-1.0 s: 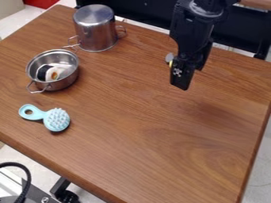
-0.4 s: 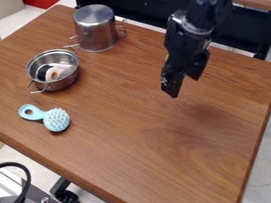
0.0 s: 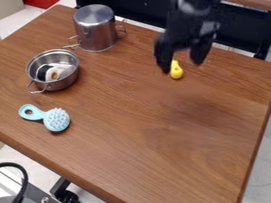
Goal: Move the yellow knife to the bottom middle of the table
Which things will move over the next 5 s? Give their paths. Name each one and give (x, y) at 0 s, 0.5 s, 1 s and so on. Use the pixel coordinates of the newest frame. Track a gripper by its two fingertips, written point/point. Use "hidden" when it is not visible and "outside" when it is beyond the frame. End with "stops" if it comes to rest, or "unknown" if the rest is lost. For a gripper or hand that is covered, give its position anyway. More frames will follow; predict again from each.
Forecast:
yellow-handled toy knife: (174, 67) (174, 67) (174, 67) (174, 67) (174, 67) (174, 67) (171, 70) (167, 73) (154, 89) (139, 108) (123, 127)
black robot gripper: (165, 72)/(197, 64) (156, 61)/(192, 60) (156, 60)/(189, 60) (162, 65)/(192, 62) (162, 73)/(190, 69) (164, 75)/(190, 72) (162, 78)/(183, 77) (159, 81)/(177, 81) (146, 95)/(160, 98) (130, 113)/(141, 119) (114, 130)/(122, 140)

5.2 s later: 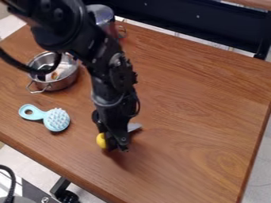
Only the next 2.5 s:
black robot gripper: (108, 136)/(115, 148) (104, 122)/(122, 141) (104, 106)/(129, 127) (109, 88)/(138, 102) (114, 70)/(147, 77) (118, 55)/(154, 57)

